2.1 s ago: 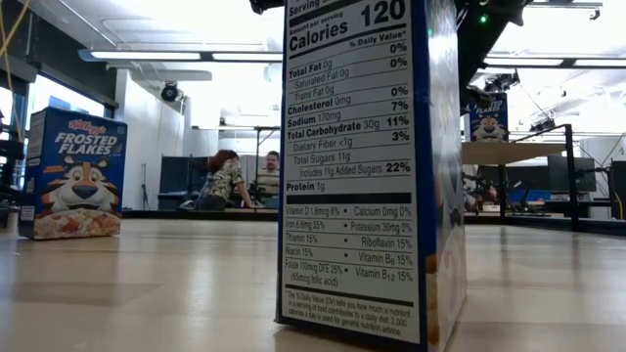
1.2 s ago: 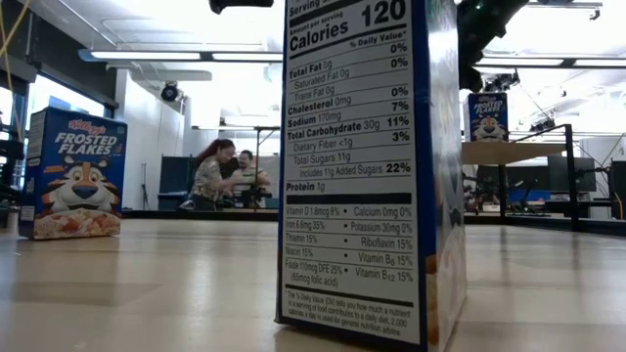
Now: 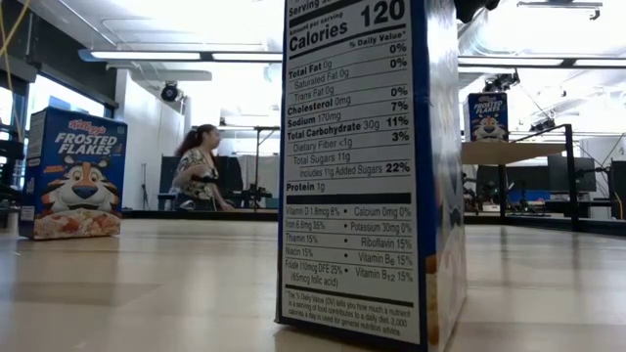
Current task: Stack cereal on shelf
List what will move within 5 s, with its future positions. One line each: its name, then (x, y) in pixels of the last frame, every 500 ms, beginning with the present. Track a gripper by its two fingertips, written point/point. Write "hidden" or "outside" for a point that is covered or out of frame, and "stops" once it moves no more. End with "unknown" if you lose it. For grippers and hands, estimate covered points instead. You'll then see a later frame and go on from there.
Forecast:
robot's right gripper: (394, 11)/(390, 41) (392, 11)/(388, 41) outside/(387, 13) outside outside/(400, 1) outside/(400, 1) outside/(401, 4) stops

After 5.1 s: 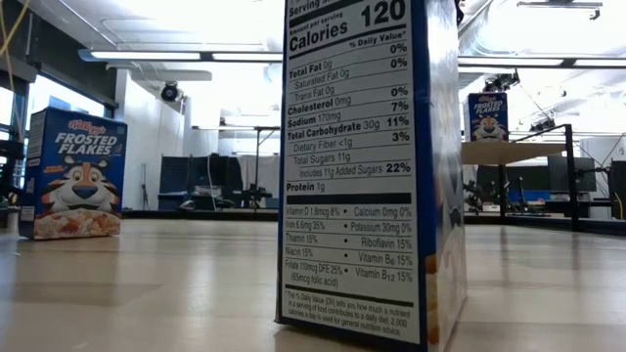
orange Mini-Wheats cereal box: hidden hidden hidden hidden (59, 84) (161, 99) (219, 126) (230, 146) (232, 167) (230, 180) (224, 184)
robot's left gripper: outside outside outside outside (61, 54)/(74, 32) (169, 75)/(178, 58) (212, 104)/(212, 97) (228, 124)/(227, 121) (231, 140)/(230, 138) (233, 155)/(230, 153) (233, 155)/(229, 152)

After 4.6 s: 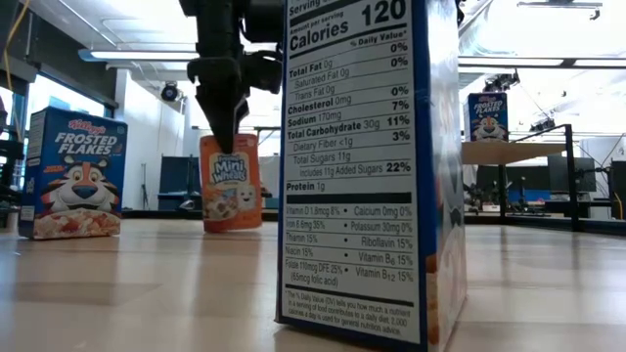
orange Mini-Wheats cereal box: (230, 183) (223, 184) (222, 185) (223, 180) (225, 173) (255, 120) hidden hidden hidden hidden hidden
robot's left gripper: (232, 156)/(229, 153) (233, 155)/(229, 152) (223, 156)/(218, 152) (226, 160)/(222, 157) (226, 159)/(223, 157) (257, 97)/(256, 93) (277, 45)/(277, 42) (295, 32)/(296, 30) (316, 41)/(317, 39) (332, 64)/(333, 63) (333, 78)/(335, 77)

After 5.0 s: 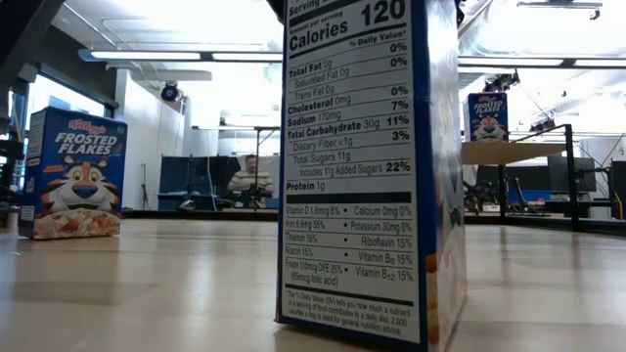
robot's left gripper: (333, 78)/(335, 77) (335, 87)/(337, 86) (335, 87)/(338, 86) (337, 85)/(340, 84) (335, 84)/(340, 83) (319, 60)/(326, 56) (337, 60)/(343, 53) (328, 60)/(334, 49) (314, 75)/(321, 66) (283, 69)/(290, 56) (262, 79)/(270, 67)
robot's right gripper: outside/(403, 7) outside/(403, 7) outside/(403, 7) outside/(403, 7) outside/(403, 7) outside/(403, 7) outside/(403, 7) outside/(403, 7) outside/(403, 7) (392, 3)/(395, 22) outside/(393, 10)

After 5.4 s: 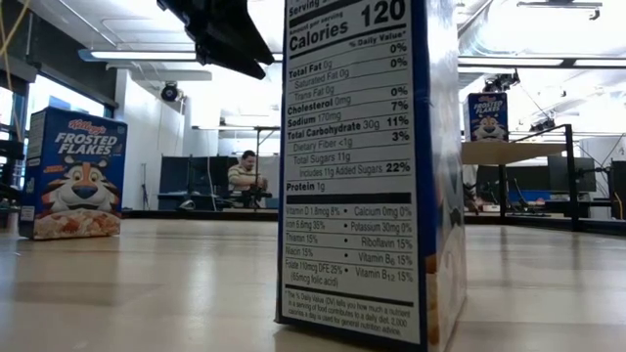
robot's right gripper: outside (369, 11)/(383, 23) (363, 28)/(378, 38) (356, 20)/(369, 31) (367, 48)/(388, 60) (363, 69)/(384, 79) (360, 81)/(382, 89) (365, 82)/(381, 88) (362, 81)/(372, 85) (361, 80)/(363, 83) (362, 80)/(359, 82)

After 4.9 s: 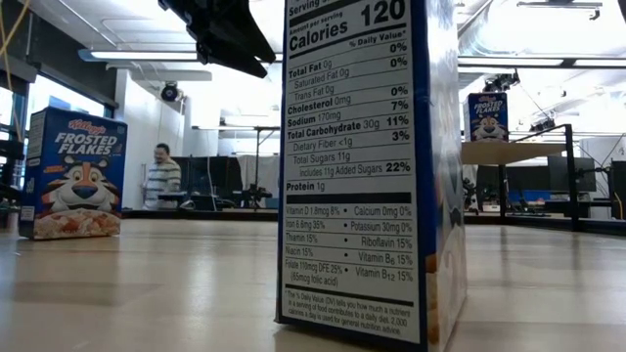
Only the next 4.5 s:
robot's right gripper: (361, 78)/(359, 81) (363, 81)/(359, 83) (360, 80)/(355, 82) (360, 84)/(356, 86) (360, 86)/(356, 89) (359, 86)/(354, 89) (359, 87)/(354, 89) (362, 83)/(358, 85) (373, 64)/(368, 67) (396, 22)/(380, 34)

